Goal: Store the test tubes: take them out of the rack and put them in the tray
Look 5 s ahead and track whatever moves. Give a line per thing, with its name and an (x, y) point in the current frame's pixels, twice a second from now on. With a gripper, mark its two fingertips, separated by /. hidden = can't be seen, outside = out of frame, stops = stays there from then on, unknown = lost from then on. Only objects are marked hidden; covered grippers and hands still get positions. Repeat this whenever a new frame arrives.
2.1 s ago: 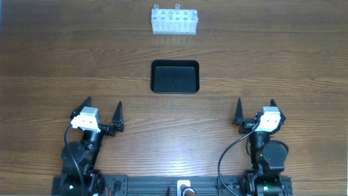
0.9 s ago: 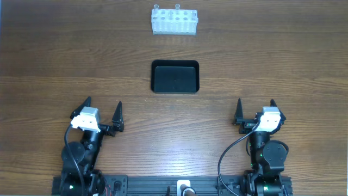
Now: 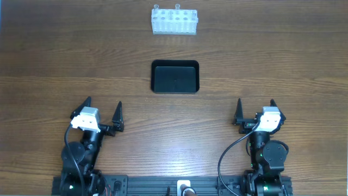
robot's left gripper: (91, 97)/(120, 101) (89, 93)/(118, 98) (92, 56)/(121, 60) (121, 9)/(149, 13) outside (140, 2)/(164, 6) (143, 3)/(162, 5) (150, 5)/(163, 7) (155, 6)/(161, 7) stops

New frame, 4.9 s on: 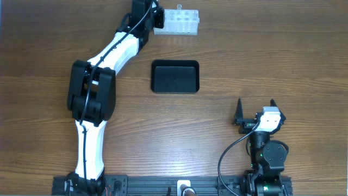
clear test tube: hidden (157, 8) hidden (159, 63) (157, 73) (157, 78) stops
robot's left gripper: (157, 6)/(160, 6) outside (150, 2)/(153, 3) (156, 51)/(159, 50) (156, 57)/(159, 57) (151, 61)/(163, 61) outside (167, 10)/(182, 10) (169, 8)/(181, 8) (172, 9)/(179, 8) (173, 8)/(176, 8)

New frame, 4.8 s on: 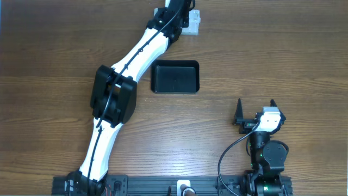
clear test tube: hidden hidden hidden hidden (167, 68) (166, 72) (164, 77) stops
robot's left gripper: (174, 8)/(176, 8) (173, 8)/(176, 8) outside (163, 32)/(166, 31) (165, 51)/(168, 50) (163, 57)/(166, 56) (159, 59)/(170, 58) outside outside (66, 63)/(99, 61) (78, 91)/(107, 91)

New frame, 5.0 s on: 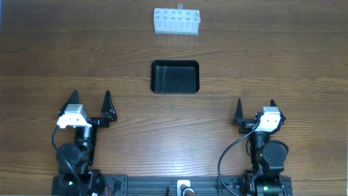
robot's left gripper: (78, 91)/(107, 91) (82, 99)/(110, 98) stops
robot's right gripper: (240, 99)/(270, 100) (240, 99)/(270, 100) (240, 99)/(270, 100) (240, 99)/(270, 100) (240, 99)/(270, 100) (243, 89)/(274, 90) (232, 57)/(260, 57) (185, 35)/(212, 31) (160, 15)/(186, 13) (159, 10)/(184, 10) (162, 7)/(186, 8)

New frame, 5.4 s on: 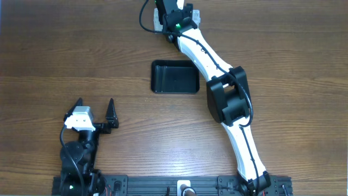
clear test tube: hidden hidden hidden hidden hidden hidden hidden (172, 71) (173, 77) stops
robot's right gripper: (169, 6)/(186, 7) (176, 8)/(187, 8) (179, 8)/(184, 8) (180, 8)/(183, 8) (182, 7)/(184, 7) outside (177, 25)/(179, 25) (172, 56)/(173, 56) (173, 63)/(176, 63) (170, 63)/(179, 63) (172, 16)/(195, 15)

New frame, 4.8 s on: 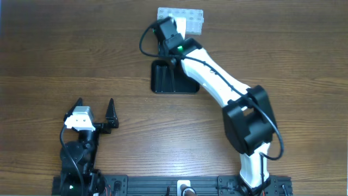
clear test tube: (198, 22) hidden hidden hidden hidden hidden hidden hidden hidden (188, 73) (185, 77)
robot's right gripper: (167, 41)/(185, 41) (192, 5)/(217, 5) (192, 12)/(211, 11) (193, 12)/(208, 12) (194, 15)/(205, 15) (198, 13)/(201, 13) (199, 13)/(200, 13) outside (199, 2)/(201, 2) (189, 52)/(191, 52) (185, 61)/(187, 61)

